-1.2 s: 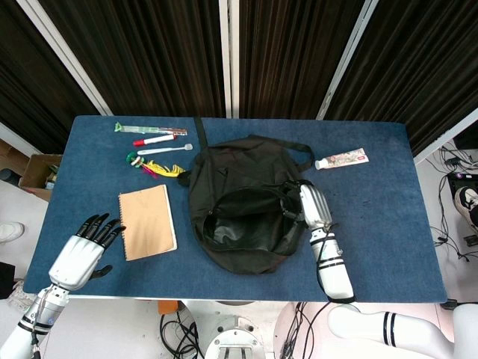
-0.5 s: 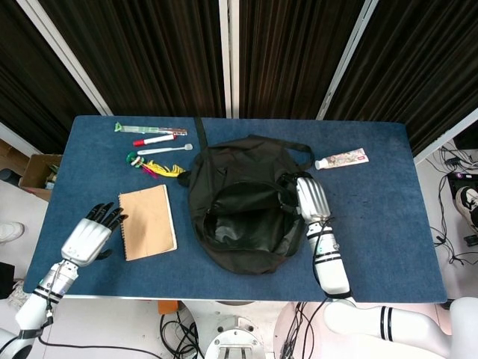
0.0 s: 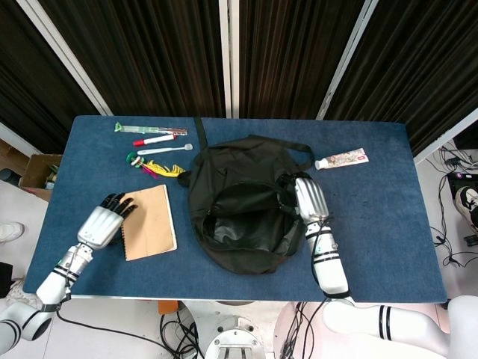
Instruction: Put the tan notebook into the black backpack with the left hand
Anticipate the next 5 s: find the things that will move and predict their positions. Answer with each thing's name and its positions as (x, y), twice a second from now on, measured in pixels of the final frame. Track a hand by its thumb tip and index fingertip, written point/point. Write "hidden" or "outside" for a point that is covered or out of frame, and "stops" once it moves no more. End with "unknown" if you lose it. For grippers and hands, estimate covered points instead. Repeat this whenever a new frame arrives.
tan spiral notebook: (148, 222) (162, 214) (173, 205) (178, 201) (172, 205) (165, 213) (188, 228) (223, 244) (246, 239) (248, 220) (243, 200)
left robot hand: (122, 239)/(137, 206) (141, 234)/(154, 202) (155, 224)/(163, 195) (160, 218)/(167, 199) (156, 221)/(160, 209) (145, 225)/(148, 216) (171, 238)/(177, 234) (212, 255)/(222, 255) (243, 250)/(252, 250) (249, 231)/(258, 230) (246, 212)/(254, 209)
right robot hand: (282, 206)/(279, 181) (282, 204)/(281, 180) (285, 202)/(286, 179) (288, 200)/(290, 177) (288, 199)/(290, 177) (283, 196)/(284, 173) (276, 187)/(278, 163) (271, 182)/(274, 158) (267, 182)/(269, 158) (263, 185)/(265, 160) (258, 188)/(260, 163)

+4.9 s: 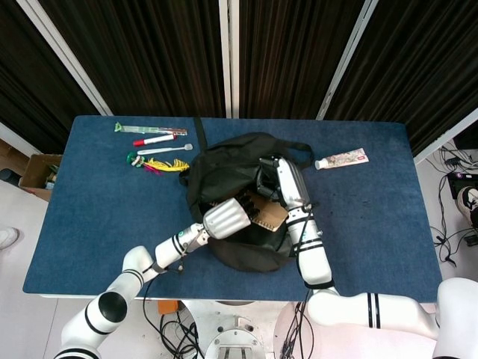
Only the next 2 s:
tan spiral notebook: (246, 203) (229, 189) (231, 197) hidden hidden
left robot hand: (250, 215)/(258, 212) (232, 203)/(237, 197) (217, 209)/(228, 190) (163, 216)/(168, 191) (107, 217)/(107, 188)
right robot hand: (259, 187)/(261, 162) (252, 190)/(253, 166) (261, 184)/(263, 159) (263, 206)/(255, 183) (295, 224)/(290, 183)

